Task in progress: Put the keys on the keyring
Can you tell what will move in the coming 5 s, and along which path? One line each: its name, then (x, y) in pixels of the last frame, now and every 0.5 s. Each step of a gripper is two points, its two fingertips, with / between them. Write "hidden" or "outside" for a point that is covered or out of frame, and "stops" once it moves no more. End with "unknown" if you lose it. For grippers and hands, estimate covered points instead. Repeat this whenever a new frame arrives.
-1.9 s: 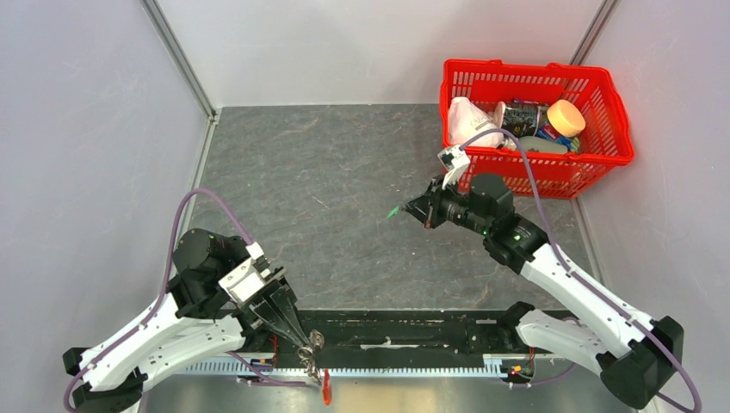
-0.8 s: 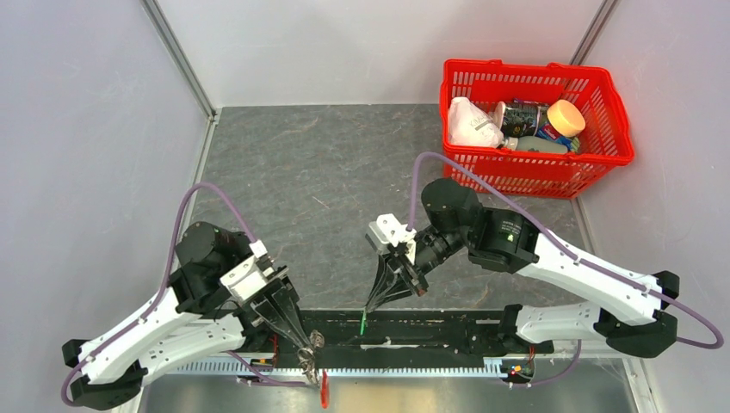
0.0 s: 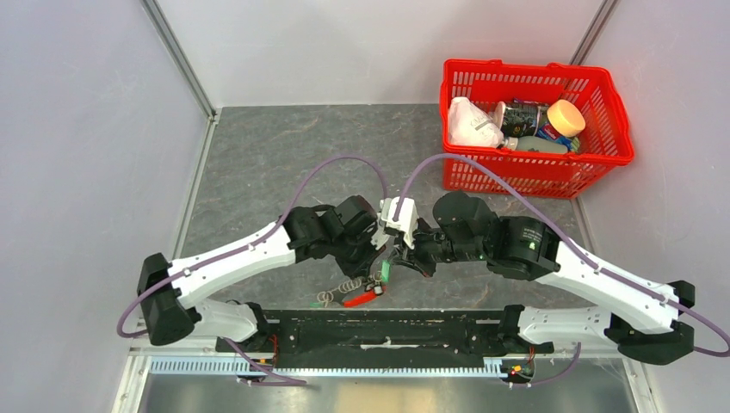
key with green tag: (386, 269) (399, 264) (407, 261) (409, 262) (410, 276) (418, 291) (406, 302) (395, 313) (396, 326) (397, 334) (393, 341)
keyring with red handle: (354, 293) (328, 255) (364, 231) (371, 256) (381, 281) (379, 316) (377, 339) (383, 346) (391, 350) stops
robot's left gripper: (367, 274)/(367, 274) (339, 236)/(339, 236) (357, 223)/(357, 223) (365, 240)/(365, 240) (375, 265)/(375, 265) (376, 302)/(376, 302) (372, 324)/(372, 324) (375, 335)/(375, 335) (385, 335)/(385, 335) stops
robot's right gripper: (388, 261)/(388, 261) (394, 256)/(394, 256) (412, 254)/(412, 254) (413, 256)/(413, 256) (411, 270)/(411, 270) (419, 285)/(419, 285) (409, 297)/(409, 297) (395, 308)/(395, 308) (400, 321)/(400, 321) (399, 331)/(399, 331) (394, 334)/(394, 334)

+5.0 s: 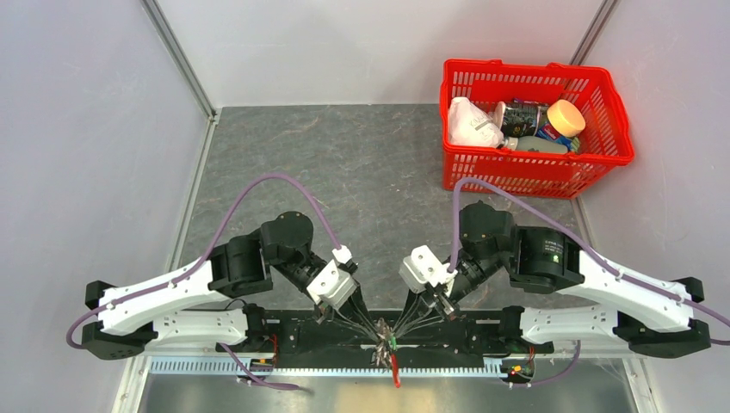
key with green tag: (392, 341) (391, 345) (390, 348) (386, 349) (384, 349) (384, 348) (385, 353) stops
keyring with red handle: (387, 354) (384, 357) (381, 361) (377, 363) stops
robot's left gripper: (379, 338)/(379, 338) (377, 343)/(377, 343) (375, 346)/(375, 346) (374, 347)/(374, 347) stops
robot's right gripper: (394, 334)/(394, 334) (399, 337)/(399, 337) (393, 343)/(393, 343) (386, 346)/(386, 346) (384, 346)/(384, 346) (382, 345)/(382, 345) (384, 349)/(384, 349) (382, 349)/(382, 349) (380, 348)/(380, 348) (379, 347)/(379, 347) (375, 344)/(375, 344)

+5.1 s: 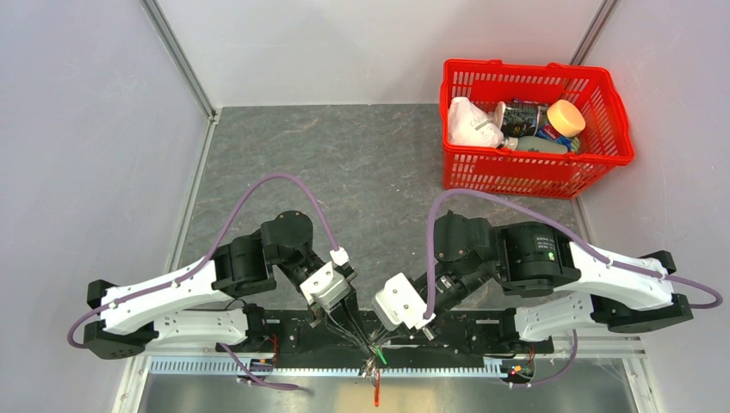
key with green tag: (380, 354) (381, 353) (380, 349) (382, 340) (382, 330) (385, 310) (381, 289) (380, 289) (379, 289) (377, 292) (385, 313)
keyring with red handle: (373, 367) (371, 367) (374, 363) (376, 358) (383, 347) (384, 337) (381, 330) (382, 329) (385, 327) (381, 326) (377, 337)
robot's left gripper: (371, 352)/(371, 352) (370, 351)/(370, 351) (372, 346)/(372, 346) (372, 339)/(371, 340) (377, 329)/(374, 334) (385, 311)/(382, 318) (380, 302)/(378, 311) (381, 302)/(378, 311) (381, 296)/(379, 306) (382, 300)/(382, 300) (379, 314)/(379, 314)
robot's right gripper: (373, 341)/(373, 341) (365, 334)/(365, 334) (366, 327)/(366, 327) (364, 321)/(364, 321) (369, 313)/(369, 313) (371, 308)/(371, 308) (372, 305)/(372, 305) (375, 299)/(375, 299) stops

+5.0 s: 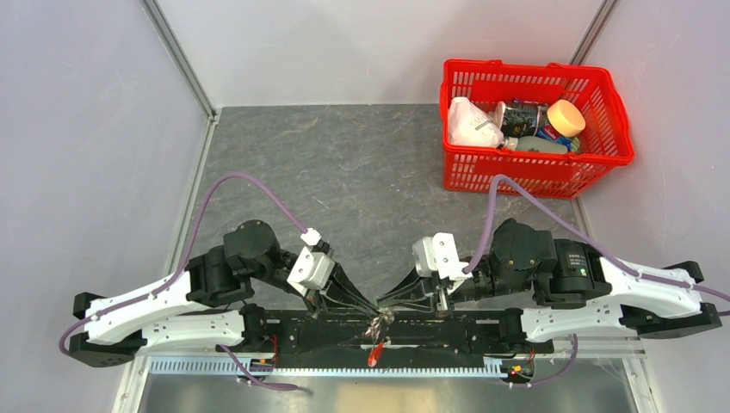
key with green tag: (386, 313) (382, 318) (376, 324) (375, 322) (374, 315) (377, 305) (373, 301) (375, 297) (372, 294) (372, 288) (364, 282)
keyring with red handle: (376, 337) (379, 343) (373, 347) (374, 345) (378, 340) (383, 332) (380, 329) (381, 326) (380, 323) (383, 319) (381, 315)
robot's left gripper: (379, 314)/(379, 314) (376, 322)/(376, 322) (371, 327)/(371, 327) (372, 324)/(372, 324) (373, 319)/(373, 319) (375, 310)/(375, 310) (373, 306)/(373, 306) (375, 301)/(375, 301) (372, 299)/(372, 299) (373, 295)/(373, 295) (369, 292)/(369, 292)
robot's right gripper: (376, 299)/(376, 299) (369, 306)/(369, 306) (360, 310)/(360, 310) (363, 309)/(361, 299) (394, 302)/(392, 285) (377, 296)/(377, 282) (377, 291)/(377, 279) (378, 291)/(378, 277) (374, 294)/(375, 279) (371, 298)/(372, 284) (370, 296)/(370, 287)

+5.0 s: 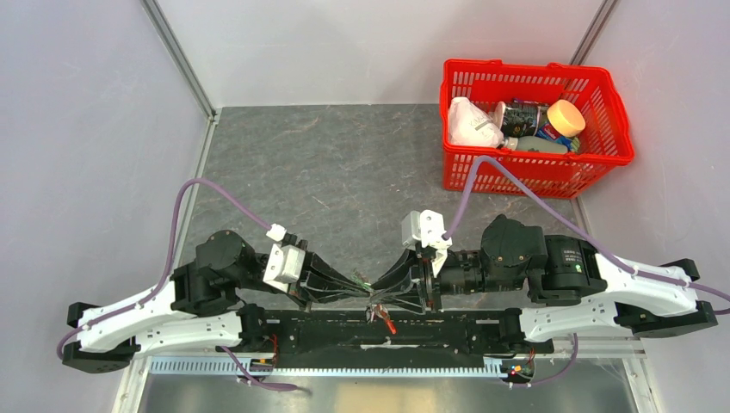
key with green tag: (364, 282) (364, 286) (364, 286) (364, 286) (361, 287) (361, 286) (362, 286) (359, 285) (358, 283) (358, 282) (380, 294)
keyring with red handle: (381, 315) (381, 315) (381, 314) (375, 315) (373, 316) (374, 316) (374, 316) (372, 315) (367, 315) (364, 316) (392, 322)
robot's left gripper: (369, 292)/(369, 292) (368, 293)/(368, 293) (368, 293)/(368, 293) (368, 292)/(368, 292) (364, 293)/(364, 293) (364, 293)/(364, 293) (364, 293)/(364, 293) (362, 293)/(362, 293) (362, 293)/(362, 293) (360, 292)/(360, 293) (353, 284)/(351, 297)
robot's right gripper: (370, 296)/(370, 287) (369, 294)/(370, 282) (371, 293)/(372, 279) (367, 285)/(369, 270) (362, 286)/(364, 270) (362, 294)/(363, 276) (362, 297)/(362, 279) (362, 290)/(363, 278) (362, 286)/(362, 285) (363, 287)/(363, 287) (388, 298)/(388, 298)

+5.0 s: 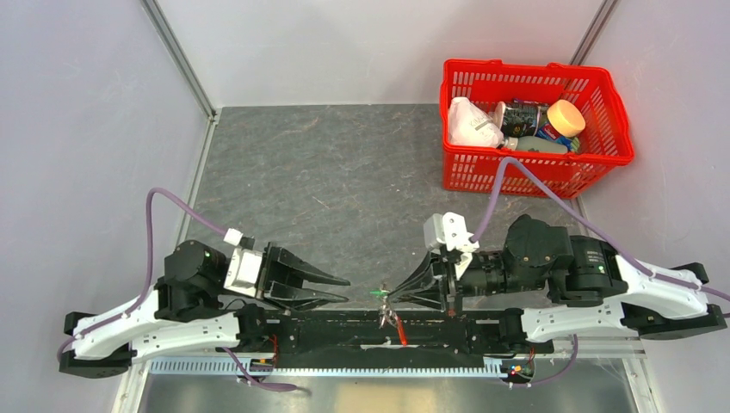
key with green tag: (380, 292) (378, 325) (367, 335) (362, 338) (362, 340) (364, 347) (362, 342) (326, 341) (363, 344) (390, 346) (390, 346)
keyring with red handle: (392, 321) (391, 349) (384, 356) (381, 358) (381, 360) (386, 358) (393, 349) (374, 331) (372, 319) stops
robot's left gripper: (352, 284)/(350, 297) (372, 301)/(366, 318) (359, 320)/(350, 337) (368, 324)/(359, 340) (370, 331)/(364, 340) (366, 339)/(366, 339) (369, 335)/(369, 335) (373, 323)/(373, 323) (373, 300)/(373, 300) (381, 266)/(381, 266) (360, 241)/(367, 255)
robot's right gripper: (387, 297)/(387, 297) (386, 333)/(386, 333) (378, 339)/(378, 339) (373, 341)/(373, 341) (369, 341)/(369, 341) (372, 335)/(372, 335) (376, 321)/(376, 321) (379, 297)/(379, 297) (390, 276)/(390, 276) (401, 273)/(407, 261) (392, 290)/(410, 278)

